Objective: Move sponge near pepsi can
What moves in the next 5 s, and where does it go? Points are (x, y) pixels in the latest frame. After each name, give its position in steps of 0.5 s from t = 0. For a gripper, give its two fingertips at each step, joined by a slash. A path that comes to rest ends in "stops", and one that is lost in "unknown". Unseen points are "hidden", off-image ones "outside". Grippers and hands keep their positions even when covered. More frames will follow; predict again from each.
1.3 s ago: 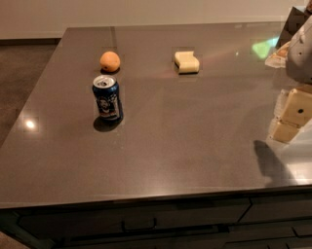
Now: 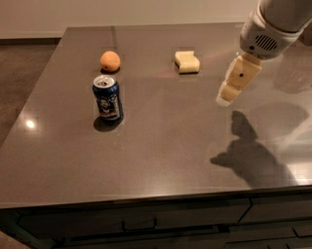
robot gripper: (222, 103)/(247, 46) (211, 95)/(239, 47) (200, 87)/(232, 48) (192, 83)/(225, 49) (184, 79)/(218, 50) (177, 76)/(212, 51) (174, 74)/(209, 54) (172, 74)/(207, 55) (173, 73)/(203, 57) (180, 71)/(194, 61) (184, 68)/(192, 60)

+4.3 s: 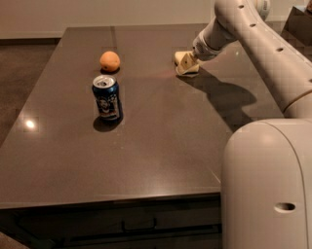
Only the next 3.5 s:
yellow sponge: (187, 62) (185, 60) (173, 66) (156, 76) (139, 86) (136, 91) (132, 96) (130, 100)
robot gripper: (179, 72)/(195, 61) (183, 69)/(192, 60) (175, 75)/(183, 66) (162, 85)/(169, 76) (150, 96)/(156, 86) (146, 101)/(151, 91) (142, 107)/(147, 96) (139, 111)/(145, 99)

